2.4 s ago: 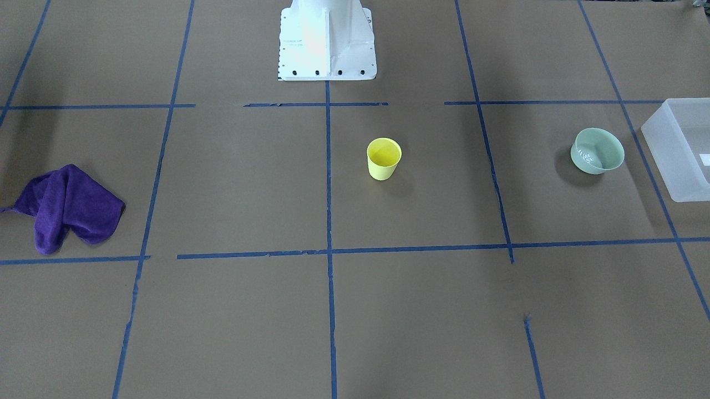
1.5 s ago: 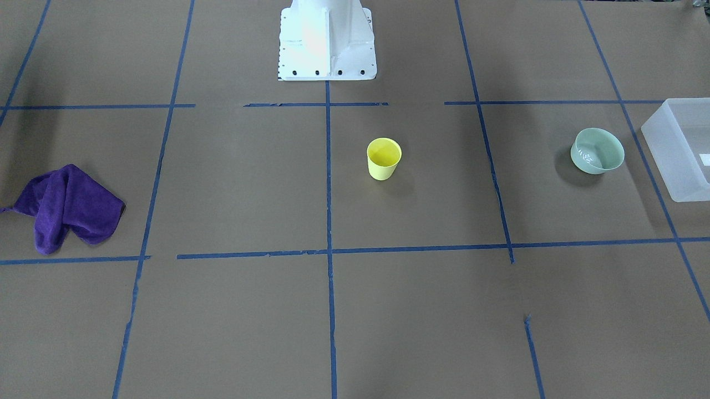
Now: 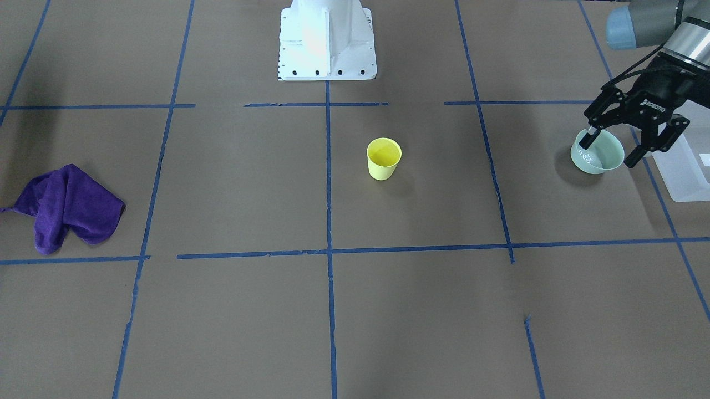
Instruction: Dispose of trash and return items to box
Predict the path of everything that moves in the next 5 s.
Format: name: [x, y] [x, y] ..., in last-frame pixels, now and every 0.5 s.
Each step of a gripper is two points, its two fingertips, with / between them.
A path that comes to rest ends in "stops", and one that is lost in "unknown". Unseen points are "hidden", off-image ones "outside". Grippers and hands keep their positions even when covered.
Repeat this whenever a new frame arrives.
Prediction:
yellow cup: [384, 158] [384, 158] [384, 159] [384, 159] [385, 159] [388, 155] [451, 151] [558, 149] [664, 148] [707, 138] [703, 129]
robot's left gripper: [627, 168]/[585, 150] [541, 160]/[499, 151] [447, 160]/[409, 159] [419, 153]/[386, 153] [410, 156]/[389, 157] [398, 153]/[397, 153] [435, 152]/[434, 152] [565, 158]/[563, 158] outside outside outside

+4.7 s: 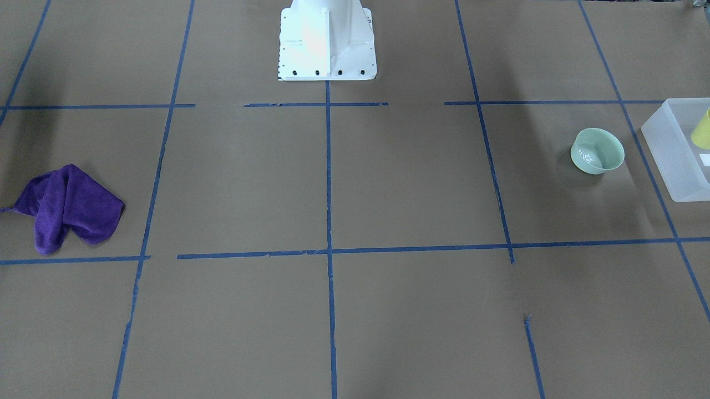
robot's left gripper: outside outside outside [709, 128]/[701, 124] outside/[700, 126] outside/[698, 127] outside/[702, 131] outside/[704, 135] stops
robot's right gripper: outside outside outside outside outside outside [25, 143]/outside [59, 167]/[16, 175] [74, 182]/[38, 190] [58, 190]/[53, 192] outside

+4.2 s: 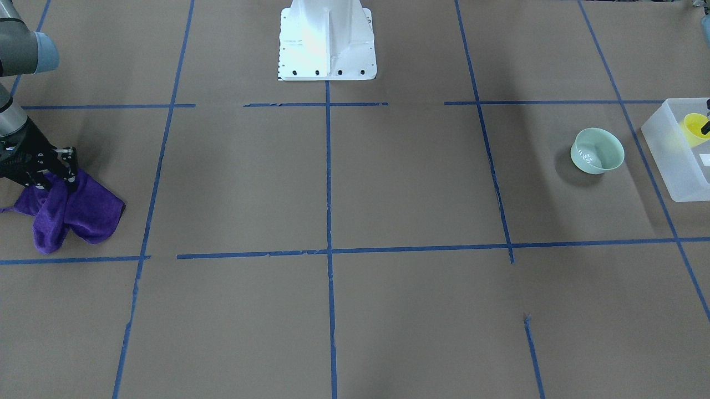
pale green bowl: [597, 151] [597, 151] [597, 151] [597, 151] [597, 151] [597, 151] [597, 151] [597, 151] [595, 151] [597, 136] [599, 118]
robot's left gripper: outside/[704, 135] outside/[704, 135] outside/[705, 136] outside/[705, 140] outside/[704, 143] [701, 166]/[656, 147] [650, 160]/[612, 147] [642, 162]/[608, 154] [625, 163]/[601, 156] [600, 154]/[599, 154] [619, 132]/[618, 131]
robot's right gripper: [72, 186]/[49, 191] [33, 195]/[32, 195] outside outside outside outside outside outside stops

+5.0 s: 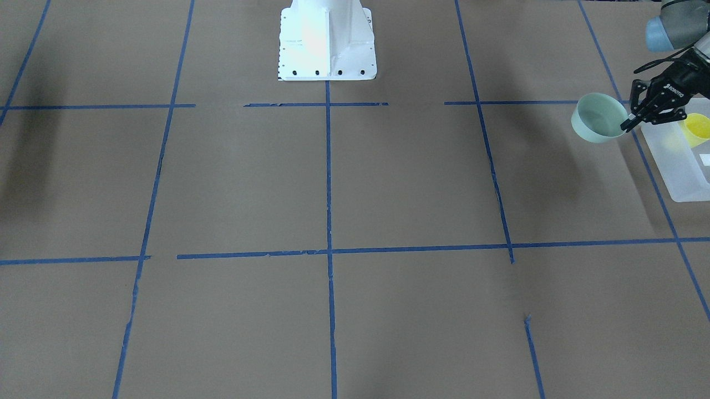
pale green bowl: [599, 117] hidden hidden hidden hidden [708, 166] stops
robot's left gripper: [621, 131]/[620, 131] [694, 124]/[693, 124] outside outside outside outside outside outside outside outside outside

